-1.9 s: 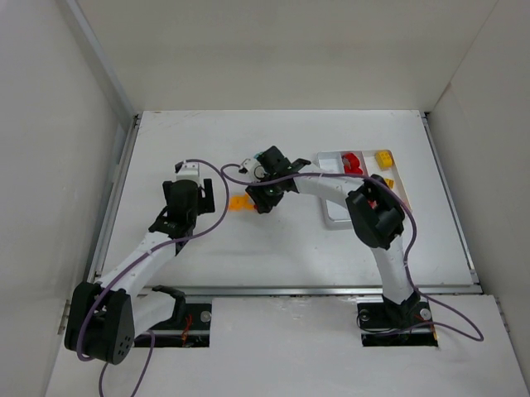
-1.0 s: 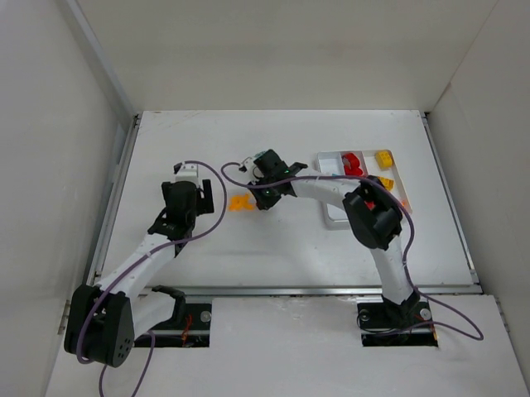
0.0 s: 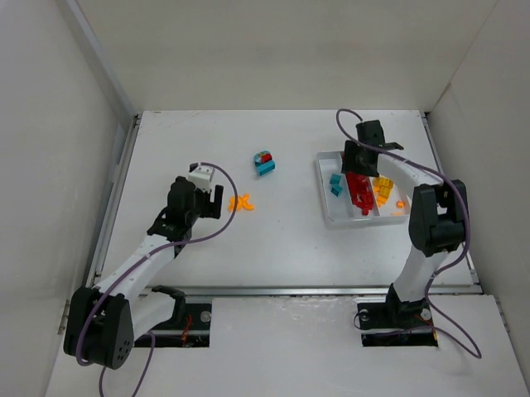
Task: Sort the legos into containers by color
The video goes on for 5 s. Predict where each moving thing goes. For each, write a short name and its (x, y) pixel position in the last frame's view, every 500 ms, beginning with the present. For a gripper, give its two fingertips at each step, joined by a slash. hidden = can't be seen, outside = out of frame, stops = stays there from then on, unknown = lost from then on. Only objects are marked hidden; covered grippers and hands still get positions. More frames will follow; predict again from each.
curved orange lego: (248, 206) (248, 206) (248, 206) hidden hidden hidden hidden hidden (383, 171) (383, 171) hidden
rectangular teal brick: (266, 168) (266, 168) hidden (266, 168) hidden (266, 168) (266, 168) (268, 169) (278, 176) (302, 201) (308, 208)
red brick: (266, 157) (266, 157) hidden (266, 157) hidden (266, 157) (266, 157) (265, 157) (260, 154) (246, 137) (243, 132)
rounded teal printed brick: (261, 157) (261, 157) hidden (261, 157) hidden (261, 157) (261, 157) (260, 156) (252, 151) (241, 144) (238, 142)
robot's left gripper: (195, 194)/(219, 200) (204, 193)/(211, 196) (192, 194)/(211, 200) (189, 194)/(215, 202) (209, 192)/(229, 212) (217, 188)/(234, 211) (218, 188)/(235, 211) (205, 187)/(229, 203) (202, 189)/(227, 204) stops
robot's right gripper: (345, 172)/(364, 174) (253, 196)/(265, 183) (246, 210)/(257, 198) (245, 210)/(245, 210) (313, 164)/(315, 163) (379, 172)/(382, 173) (369, 172)/(387, 176) (261, 154)/(282, 145) (263, 165)/(275, 160) (267, 171)/(272, 169) (282, 188)/(301, 176)

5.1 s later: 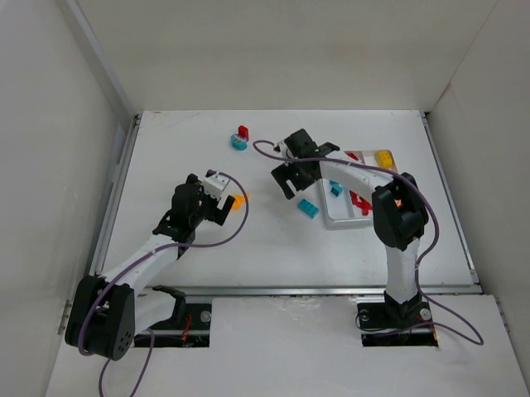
rectangular teal brick: (308, 208) (312, 203) (333, 169) (325, 171) stops
red brick: (243, 132) (243, 132) (243, 132) (243, 132) (243, 132) hidden hidden hidden hidden (258, 159) (262, 173)
rounded teal printed brick: (238, 142) (238, 142) (238, 142) (238, 142) (238, 142) (238, 142) (238, 143) (238, 145) (243, 154) (250, 166) (253, 183)
robot's left gripper: (202, 190)/(227, 205) (202, 190)/(227, 205) (203, 190)/(227, 205) (202, 190)/(228, 205) (223, 142)/(247, 159) (237, 129)/(257, 142) (238, 132)/(253, 143) (239, 135)/(250, 144) (247, 154)/(252, 166) (257, 148)/(256, 166) (264, 171)/(259, 190)
robot's right gripper: (287, 197)/(306, 184) (306, 210)/(309, 207) (331, 161)/(340, 161) (323, 162)/(346, 161) (319, 137)/(344, 136) (317, 142)/(342, 138) (319, 138)/(343, 133) (320, 140)/(345, 134) (311, 150)/(331, 138) (284, 157)/(298, 145) (263, 179)/(267, 160)

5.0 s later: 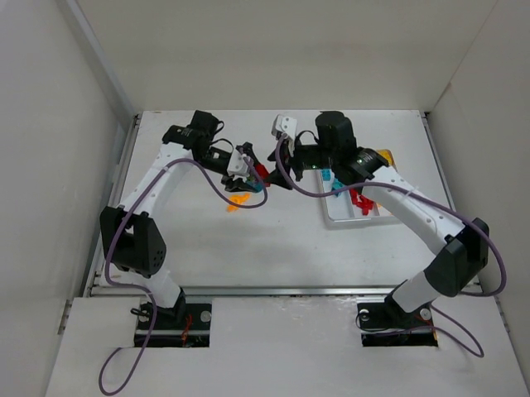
red brick: (262, 173) (259, 174) (258, 176) (287, 164) (314, 170) (335, 175) (343, 173) (350, 170) hidden hidden hidden
rounded teal printed brick: (253, 183) (251, 184) (251, 184) (248, 187) (260, 187) (269, 186) (269, 186) (269, 186) (269, 186) (269, 187) (297, 178)
chunky orange lego: (235, 201) (235, 201) (235, 201) (229, 197) (224, 198) stops
robot's left gripper: (264, 171)/(259, 190) (262, 174)/(257, 193) (260, 173)/(257, 191) (252, 176)/(252, 177) (249, 177)/(249, 179) (247, 182)/(247, 184) (247, 182)/(247, 184) (244, 171)/(248, 193) (215, 165)/(236, 185) (184, 179)/(211, 192) (185, 176)/(211, 190)
robot's right gripper: (263, 179)/(267, 160) (257, 183)/(259, 172) (258, 180)/(261, 172) (286, 168)/(290, 161) (320, 166)/(328, 163) (331, 170)/(339, 168) (343, 164)/(351, 163) (342, 164)/(365, 159) (273, 161)/(293, 147) (261, 191)/(274, 181) (284, 183)/(295, 178)

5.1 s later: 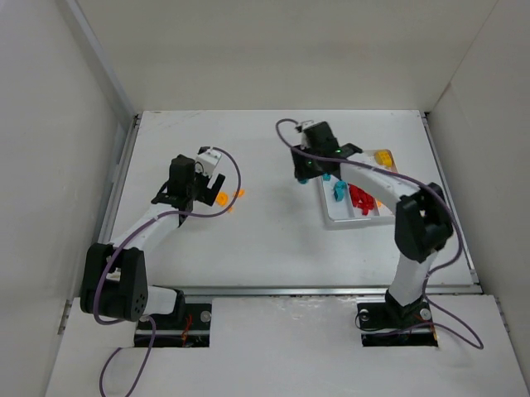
rounded teal printed brick: (303, 176) (329, 195) (334, 193) (334, 195) (334, 195) hidden hidden hidden hidden (334, 195) (334, 195)
curved orange lego: (239, 194) (239, 194) (239, 194) (239, 194) (239, 194) hidden hidden hidden hidden hidden (373, 177)
robot's left gripper: (185, 176)/(212, 189) (187, 178)/(214, 190) (188, 177)/(215, 190) (188, 182)/(215, 194) (178, 188)/(199, 194) (174, 195)/(196, 201) (174, 194)/(196, 200) (174, 193)/(196, 199) (193, 192)/(211, 206) (215, 181)/(213, 203) (220, 185)/(211, 205)
robot's right gripper: (295, 176)/(307, 172) (324, 192)/(336, 191) (322, 190)/(346, 188) (286, 171)/(311, 163) (247, 195)/(263, 184) (233, 201)/(248, 188) (231, 196)/(242, 187) (234, 196)/(241, 191) (271, 166)/(280, 163) (363, 154)/(372, 156) (370, 166)/(385, 171)

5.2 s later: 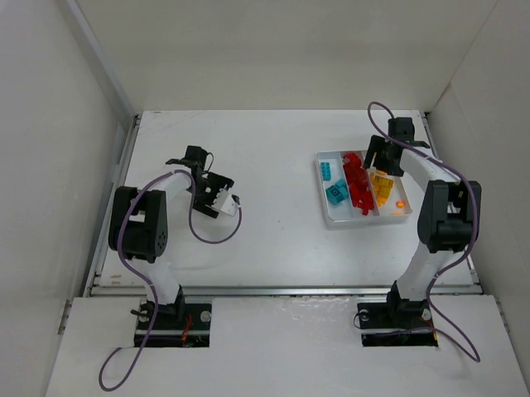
chunky orange lego: hidden hidden hidden hidden hidden (249, 160) (257, 156) (259, 155) (262, 155) (282, 156) (367, 151)
robot's left gripper: (221, 189)/(212, 208) (224, 184)/(214, 200) (224, 194)/(214, 205) (224, 198)/(217, 205) (230, 194)/(225, 202) (244, 161)/(245, 170) (255, 154)/(259, 162) (255, 153)/(259, 160) (257, 154)/(261, 161) (253, 148)/(265, 169) (220, 145)/(241, 162)
robot's right gripper: (367, 167)/(388, 173) (369, 163)/(390, 168) (370, 162)/(391, 166) (370, 163)/(391, 167) (370, 160)/(391, 164) (293, 150)/(312, 149) (259, 152)/(270, 154) (257, 154)/(264, 155) (258, 151)/(258, 151) (270, 154)/(271, 154) (379, 144)/(380, 144)

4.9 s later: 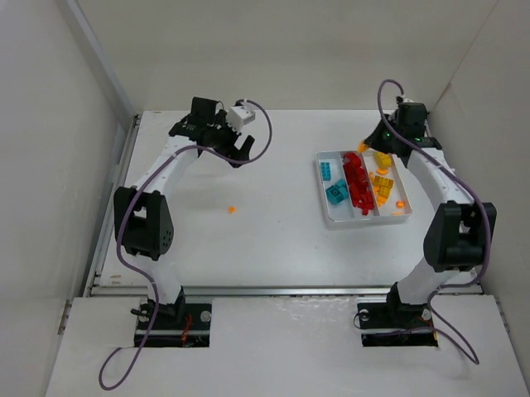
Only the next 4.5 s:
chunky orange lego: (364, 146) (383, 175) hidden hidden (395, 186) stops
tiny orange lego: (231, 209) (231, 209) (231, 209) (231, 209) (231, 209) hidden hidden hidden hidden (365, 180)
robot's left gripper: (231, 142)/(249, 161) (198, 170)/(223, 182) (189, 173)/(216, 184) (156, 174)/(187, 173) (128, 176)/(160, 167) (122, 179)/(153, 169) (123, 181)/(154, 170) (125, 181)/(156, 170) (130, 179)/(161, 170) (133, 178)/(164, 170)
robot's right gripper: (365, 142)/(365, 142) (389, 171)/(391, 172) (369, 164)/(391, 165) (248, 186)/(268, 172) (228, 205)/(244, 193) (226, 217)/(237, 208) (229, 212)/(232, 209) (256, 190)/(258, 189) (388, 164)/(390, 165) (375, 164)/(400, 173)

